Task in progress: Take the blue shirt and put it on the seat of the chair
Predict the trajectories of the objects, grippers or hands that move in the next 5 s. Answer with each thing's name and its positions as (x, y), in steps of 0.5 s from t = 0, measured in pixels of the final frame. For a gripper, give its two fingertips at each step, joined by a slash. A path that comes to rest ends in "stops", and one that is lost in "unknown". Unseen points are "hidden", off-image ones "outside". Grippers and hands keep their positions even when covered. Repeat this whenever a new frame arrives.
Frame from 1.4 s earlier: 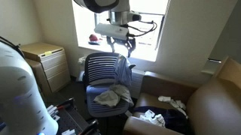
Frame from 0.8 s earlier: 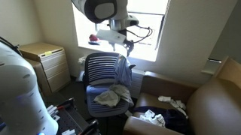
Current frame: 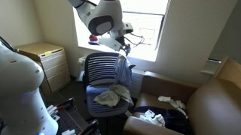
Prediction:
blue shirt: (123, 70) (123, 70) (123, 70) (123, 70) (123, 70) (123, 70) (123, 70) (123, 70) (123, 70) (121, 69) (118, 66)
gripper: (127, 55)/(117, 51) (118, 64)/(110, 59) (127, 57)/(120, 53) (126, 61)/(118, 57) (128, 68)/(121, 64) (121, 69)/(114, 64) (118, 69)/(111, 65) (119, 74)/(113, 70) (121, 72)/(115, 69) (120, 73)/(118, 71) (111, 59)/(110, 59)

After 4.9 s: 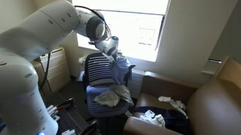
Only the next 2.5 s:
blue shirt: (120, 69) (112, 59) (105, 42) (109, 38) (119, 51) (121, 72)
gripper: (113, 63)/(112, 62) (106, 48)/(105, 47) (99, 21)/(98, 21) (104, 3)/(103, 2) (119, 25)/(119, 25) (119, 52)/(119, 52)

